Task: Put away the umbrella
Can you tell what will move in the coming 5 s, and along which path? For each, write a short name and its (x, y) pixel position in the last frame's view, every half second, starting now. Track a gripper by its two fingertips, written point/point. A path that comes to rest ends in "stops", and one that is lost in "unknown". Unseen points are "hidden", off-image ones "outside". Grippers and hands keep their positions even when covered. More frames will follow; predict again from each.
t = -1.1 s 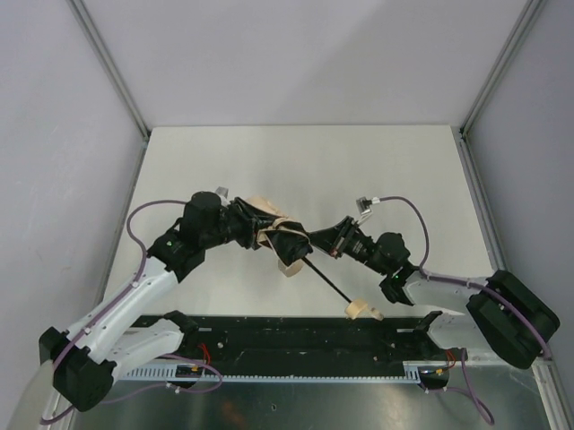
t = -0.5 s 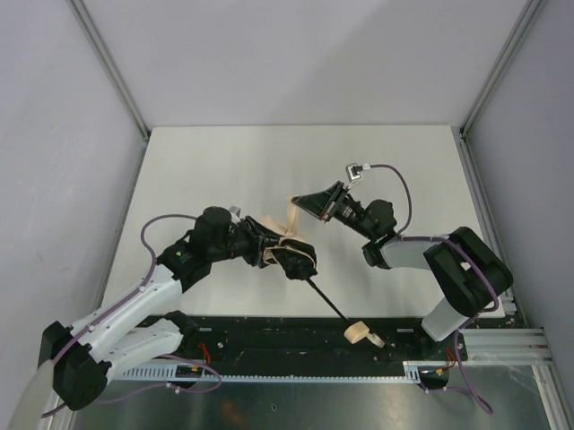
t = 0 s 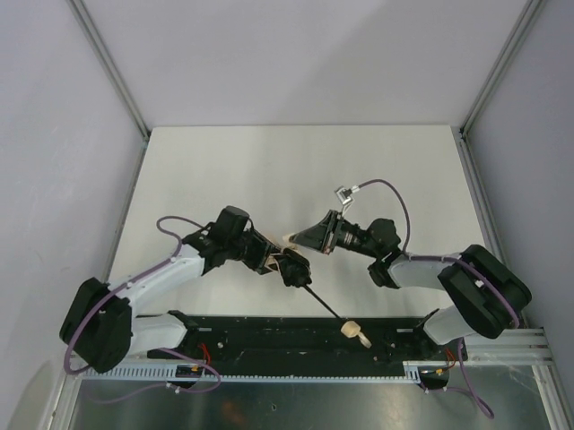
beige and black folding umbrella: (296, 272) (289, 295) (276, 304) (266, 306) (259, 308) (258, 308) (259, 308) (260, 294) (260, 251) (253, 180) (273, 237)
robot's left gripper: (283, 264)/(288, 255) (274, 282)/(282, 274) (263, 284)/(272, 279) (258, 286)/(268, 283) (249, 286)/(260, 284) (250, 286)/(260, 284) (249, 286)/(260, 284) (251, 284)/(261, 283) (249, 250)/(259, 247) (243, 153)/(254, 153) (269, 232)/(279, 236)
robot's right gripper: (290, 237)/(290, 237) (276, 276)/(276, 276) (256, 292)/(256, 292) (249, 297)/(249, 297) (242, 301)/(242, 301) (246, 305)/(246, 305) (248, 311)/(247, 309) (252, 324)/(251, 315) (247, 280)/(253, 263) (323, 244)/(334, 235) (327, 263)/(338, 255)

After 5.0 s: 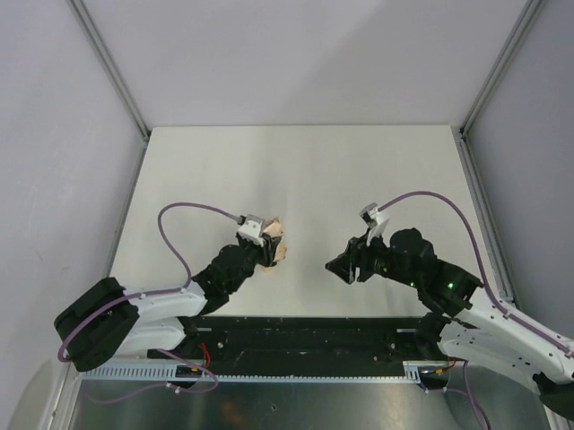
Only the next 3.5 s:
beige and black folding umbrella: (274, 243) (276, 248) (285, 258) (281, 254) (309, 216) (333, 173) (341, 174) (346, 176)
robot's left gripper: (269, 232)/(279, 236) (285, 238)/(289, 244) (300, 253)/(300, 261) (292, 236)/(294, 252) (266, 228)/(267, 242) (263, 232)/(265, 245) (263, 236)/(264, 250) (262, 237)/(263, 251)
robot's right gripper: (326, 265)/(337, 258) (301, 274)/(310, 263) (287, 280)/(290, 269) (282, 272)/(284, 267) (303, 231)/(308, 231) (330, 180)/(335, 184) (339, 175)/(348, 184) (355, 167)/(378, 179)

